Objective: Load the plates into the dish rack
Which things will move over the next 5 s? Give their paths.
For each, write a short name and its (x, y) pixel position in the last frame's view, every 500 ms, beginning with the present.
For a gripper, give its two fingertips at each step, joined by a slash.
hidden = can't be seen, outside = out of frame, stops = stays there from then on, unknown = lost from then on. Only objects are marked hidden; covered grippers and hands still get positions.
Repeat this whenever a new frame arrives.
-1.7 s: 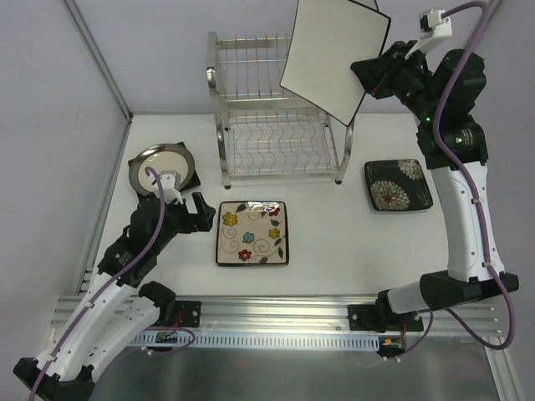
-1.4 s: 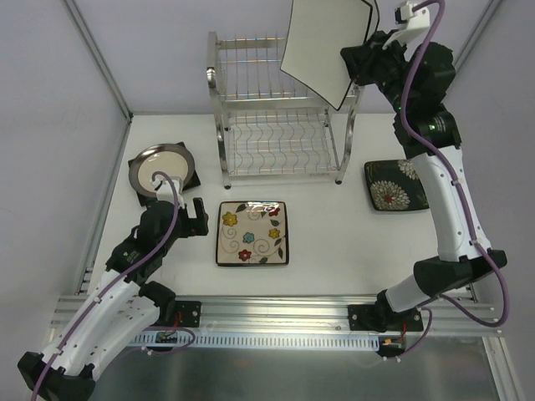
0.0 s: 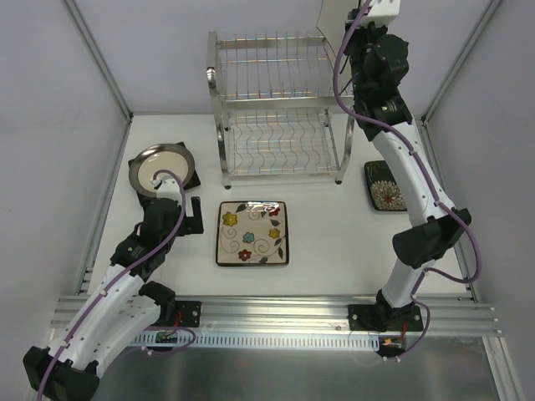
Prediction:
white square plate: (336, 29) (335, 32) (334, 37) (336, 41) (338, 43) stops
robot's left gripper: (167, 215)/(199, 215) (167, 214)/(199, 214) (167, 214)/(199, 214) (168, 213)/(200, 214) (169, 213)/(200, 214) (169, 213)/(201, 214) (169, 213)/(201, 214) (170, 213)/(202, 214) (180, 217)/(210, 218) (198, 234)/(223, 227) (206, 241)/(222, 236)
robot's right gripper: (353, 11)/(358, 11) (350, 19)/(354, 19) (343, 33)/(347, 33) (347, 42)/(351, 43) (340, 50)/(350, 51) (328, 56)/(353, 59) (333, 57)/(365, 60) (337, 83)/(374, 85) (331, 138)/(363, 140) (310, 201)/(336, 202) (303, 213)/(329, 214)

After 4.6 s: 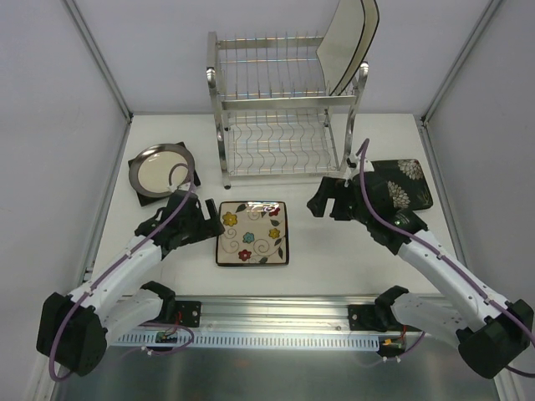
cream floral square plate: (252, 233) (252, 233) (255, 232) (261, 230) (264, 228) (265, 229) (267, 232) (269, 230) (270, 230) stops
cream floral square plate: (252, 235) (252, 235) (255, 234) (261, 232) stops
robot's left gripper: (198, 235)/(223, 228) (207, 241)/(223, 236) (222, 239)/(224, 238) (228, 237)/(231, 237) (230, 235)/(232, 234) (232, 240)/(233, 239) (235, 244)/(237, 244) (235, 246)/(248, 236) (242, 244)/(252, 236) (245, 242)/(247, 240) (246, 237)/(247, 236)
robot's right gripper: (309, 203)/(335, 205) (303, 213)/(329, 214) (302, 214)/(328, 215) (302, 216)/(328, 217) (292, 227)/(315, 231) (284, 228)/(306, 235) (285, 229)/(306, 236) (288, 232)/(305, 237) (289, 233)/(306, 238) (291, 235)/(309, 239) (293, 235)/(311, 240)

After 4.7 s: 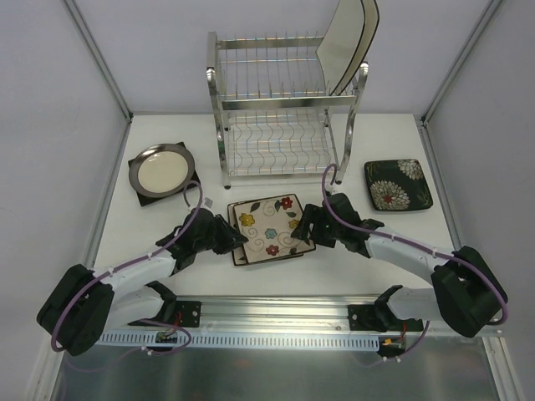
cream floral square plate: (274, 229) (274, 228) (274, 228) (276, 228) (279, 228) (279, 223) (281, 217) (287, 211) (287, 197) (282, 185) (279, 186)
robot's left gripper: (245, 240)/(247, 238) (246, 237)/(247, 236) (247, 238)/(248, 237) (249, 240)/(250, 239) (251, 242)/(252, 241) (251, 244)/(263, 235) (248, 242)/(266, 229) (247, 231)/(263, 219) (246, 223)/(260, 212) (251, 208)/(259, 201) (254, 198)/(256, 196)
robot's right gripper: (292, 235)/(310, 240) (293, 234)/(312, 240) (295, 232)/(313, 239) (296, 234)/(309, 239) (300, 235)/(309, 237) (304, 232)/(310, 233) (304, 221)/(304, 221) (314, 219)/(314, 219) (314, 208)/(314, 208) (312, 198)/(312, 198) (309, 200)/(309, 200)

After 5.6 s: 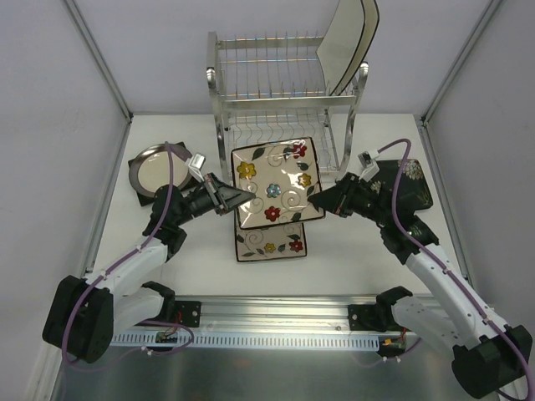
cream floral square plate: (278, 183) (280, 186) (280, 189) (283, 194) (300, 150) (318, 87) (322, 41) (319, 24) stops
robot's left gripper: (254, 194)/(254, 193) (254, 195)/(254, 195) (254, 198)/(255, 198) (253, 199)/(255, 199) (238, 198)/(248, 202) (202, 201)/(226, 205) (185, 213)/(214, 213) stops
robot's right gripper: (309, 197)/(311, 197) (302, 189)/(306, 190) (302, 187)/(303, 187) (305, 192)/(306, 192) (320, 156)/(322, 156) (343, 94)/(346, 93) (340, 45)/(343, 44) (336, 13)/(340, 12) (331, 13)/(334, 13) (337, 6)/(340, 6) (332, 13)/(336, 13)

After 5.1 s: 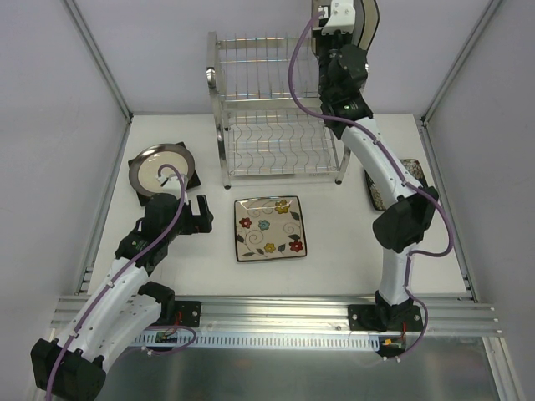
cream floral square plate: (321, 28) (322, 34) (323, 39) (320, 40) (319, 26) (318, 25) (321, 33) (323, 34) (321, 36) (318, 40) (320, 43)
robot's right gripper: (332, 15)/(335, 15) (331, 27)/(334, 27) (333, 36)/(337, 36) (329, 42)/(332, 41) (327, 21)/(331, 21) (328, 20)/(331, 20) (330, 26)/(334, 26) (330, 30)/(333, 30) (327, 32)/(332, 32) (316, 49)/(322, 48) (313, 57)/(325, 56)

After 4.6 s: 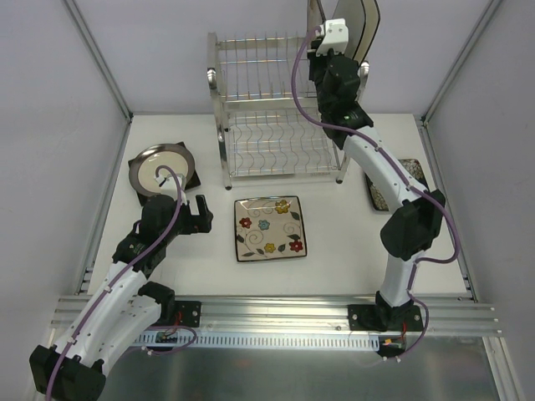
cream floral square plate: (318, 41) (320, 43) (323, 44) (327, 44) stops
robot's left gripper: (182, 213)/(211, 214) (183, 213)/(212, 214) (183, 213)/(212, 214) (182, 213)/(212, 213) (183, 213)/(212, 213) (185, 213)/(213, 215) (193, 219)/(220, 218) (211, 232)/(233, 224) (226, 233)/(242, 223) (237, 228)/(247, 219) (245, 227)/(246, 226)
robot's right gripper: (317, 49)/(322, 48) (312, 58)/(325, 56) (308, 59)/(328, 57) (319, 52)/(342, 51) (323, 55)/(352, 53) (336, 77)/(375, 74) (342, 140)/(377, 135) (307, 206)/(330, 203) (300, 212)/(320, 207) stops

